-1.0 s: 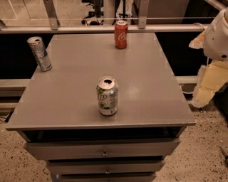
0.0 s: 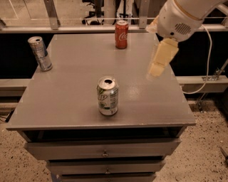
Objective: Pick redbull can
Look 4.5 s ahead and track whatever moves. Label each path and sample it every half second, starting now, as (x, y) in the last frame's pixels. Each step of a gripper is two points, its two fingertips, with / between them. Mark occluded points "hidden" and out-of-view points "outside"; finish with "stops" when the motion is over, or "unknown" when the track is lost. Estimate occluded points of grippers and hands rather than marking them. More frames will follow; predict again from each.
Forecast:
silver and blue Red Bull can: (40, 54) (40, 54) (40, 54) (40, 54) (40, 54) (40, 54) (40, 54) (39, 53) (37, 52) (48, 44)
robot gripper: (150, 78)/(147, 29) (109, 66)/(111, 22) (105, 65)/(108, 21) (81, 57)/(89, 18) (61, 59)/(70, 22) (45, 65)/(53, 29) (35, 71)/(43, 36) (29, 67)/(36, 43) (29, 59)/(33, 49) (40, 49)/(44, 39)

